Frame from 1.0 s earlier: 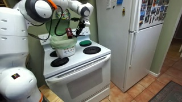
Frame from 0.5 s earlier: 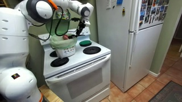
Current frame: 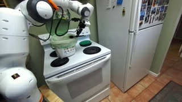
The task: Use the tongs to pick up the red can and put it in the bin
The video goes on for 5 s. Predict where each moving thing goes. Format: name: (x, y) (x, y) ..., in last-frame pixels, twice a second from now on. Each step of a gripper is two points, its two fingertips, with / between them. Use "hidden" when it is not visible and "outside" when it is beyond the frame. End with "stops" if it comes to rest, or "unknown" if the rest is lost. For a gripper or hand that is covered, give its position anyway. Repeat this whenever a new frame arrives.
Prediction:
black-tipped metal tongs: (76, 36) (77, 36) (77, 36) (79, 40) (80, 44) (85, 49) (86, 50) (87, 52) (88, 51) (88, 52) (89, 53)
gripper: (77, 37)/(78, 37) (77, 36)/(78, 35) (77, 37)/(77, 36) (77, 38)/(77, 38) (81, 45)/(80, 44) (88, 50)/(88, 50) (86, 50)/(86, 50) (87, 53)/(86, 53) (87, 53)/(87, 52) (88, 50)/(87, 47) (88, 51)/(87, 48)

